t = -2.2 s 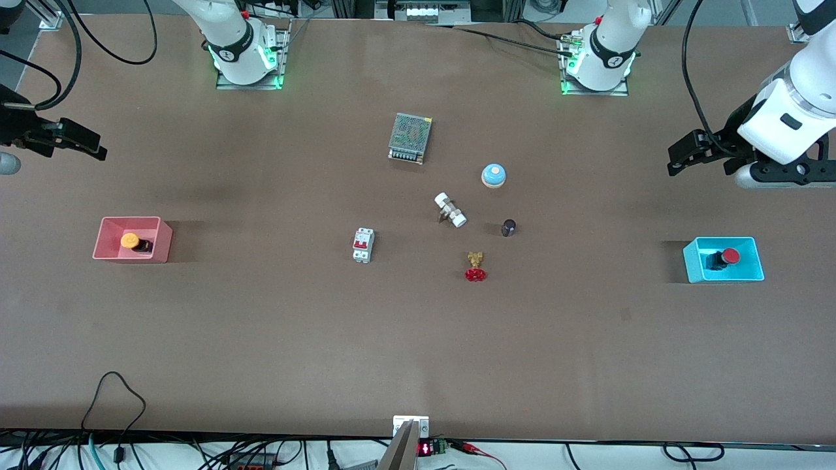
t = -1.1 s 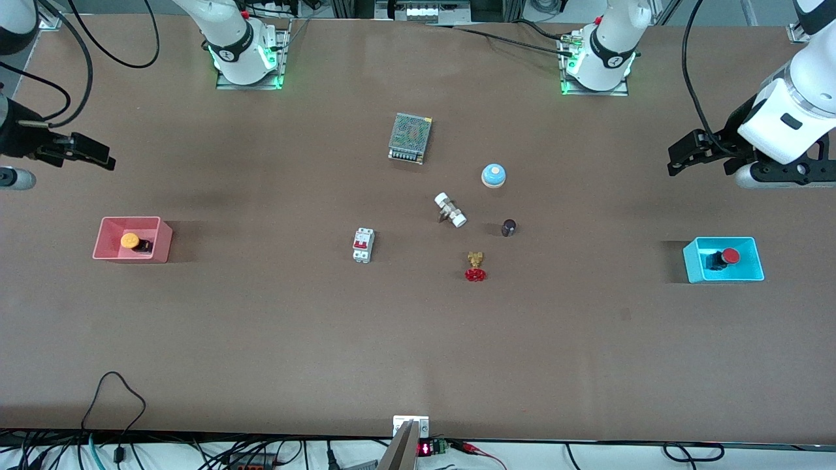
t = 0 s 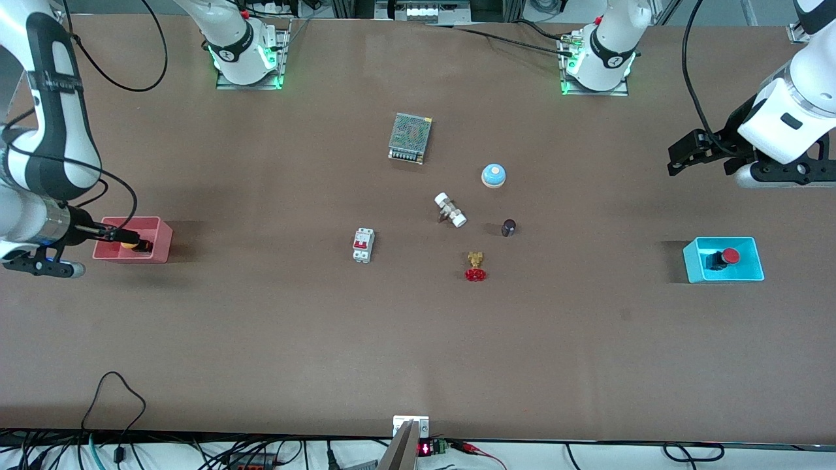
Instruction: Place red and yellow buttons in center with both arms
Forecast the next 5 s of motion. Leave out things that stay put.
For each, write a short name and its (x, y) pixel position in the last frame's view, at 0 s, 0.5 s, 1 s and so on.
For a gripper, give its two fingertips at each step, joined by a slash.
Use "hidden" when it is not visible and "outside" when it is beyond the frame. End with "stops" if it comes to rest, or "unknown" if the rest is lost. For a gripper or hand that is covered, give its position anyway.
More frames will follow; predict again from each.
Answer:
red push button: (725, 259) (725, 259) (725, 259) (725, 259) (725, 259) (725, 259) (725, 259) (726, 259) (735, 257) (728, 255) (651, 257)
robot's left gripper: (672, 171)/(723, 170) (672, 172)/(724, 172) (693, 193)/(741, 188) (745, 227)/(792, 224) (739, 257)/(780, 257) (722, 261)/(758, 263) (710, 258)/(740, 260) (711, 256)/(729, 258) (728, 260)/(741, 262) (722, 252)/(737, 255) (637, 257)/(651, 256)
robot's right gripper: (96, 232)/(135, 239) (103, 242)/(140, 247) (104, 242)/(140, 247) (109, 243)/(142, 246) (116, 242)/(143, 245) (119, 240)/(145, 242) stops

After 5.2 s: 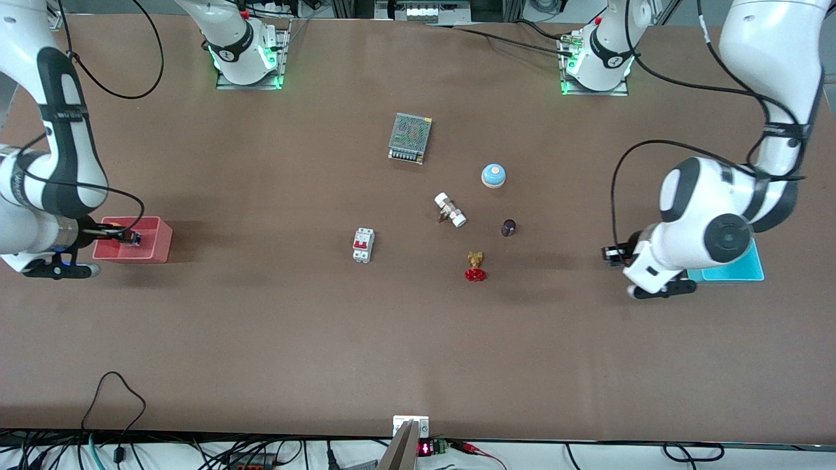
yellow push button: (128, 236) (159, 245) (215, 250) (273, 255) (295, 258) stops
red push button: (617, 257) (568, 251) (565, 248) stops
robot's left gripper: (607, 253)/(621, 251) (561, 249)/(573, 247) (551, 246)/(572, 241) (552, 252)/(586, 245) (607, 235)/(651, 242) (634, 223)/(684, 233) (666, 206)/(718, 212) (702, 176)/(755, 178) (705, 178)/(759, 180) stops
robot's right gripper: (109, 232)/(126, 233) (139, 240)/(157, 241) (235, 252)/(250, 256) (271, 252)/(285, 258) (285, 253)/(298, 260) (286, 251)/(304, 260) (266, 254)/(299, 270) (180, 226)/(222, 239) (58, 203)/(104, 210) (43, 179)/(91, 183) (44, 174)/(91, 178)

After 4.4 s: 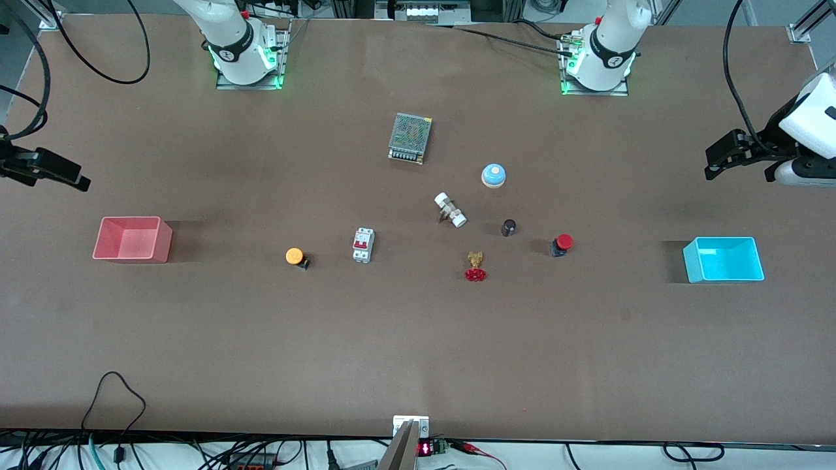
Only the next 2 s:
robot's right gripper: (36, 182)/(85, 187) (45, 175)/(92, 179) (47, 166)/(95, 170) (51, 161)/(98, 164) (52, 152)/(100, 155)

